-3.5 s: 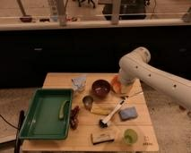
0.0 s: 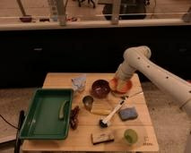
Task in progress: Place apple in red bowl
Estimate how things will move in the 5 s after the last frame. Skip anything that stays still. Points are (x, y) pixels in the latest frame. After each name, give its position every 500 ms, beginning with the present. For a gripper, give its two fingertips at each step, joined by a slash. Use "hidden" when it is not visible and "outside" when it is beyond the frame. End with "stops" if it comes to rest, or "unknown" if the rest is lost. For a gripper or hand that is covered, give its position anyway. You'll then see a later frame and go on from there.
red-yellow apple: (114, 84) (117, 83) (114, 84) (118, 82) (121, 80) (123, 79) (124, 78) (125, 78) (126, 78) (125, 80) (124, 83)
robot's right gripper: (118, 89)/(116, 82) (119, 86)/(118, 84) (117, 86)/(116, 84) (120, 84)/(120, 82) (124, 81)/(123, 80) (125, 80)/(124, 79) (127, 79)/(126, 78) (127, 79)/(126, 78) (130, 82)/(124, 76) (134, 85)/(123, 71) (134, 85)/(123, 71)

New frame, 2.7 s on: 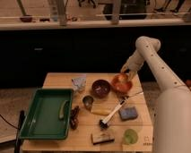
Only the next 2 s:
robot's right gripper: (126, 80)/(125, 78) (127, 79)/(126, 78) (128, 80)/(126, 78) (132, 84)/(123, 74) (134, 85)/(123, 71)

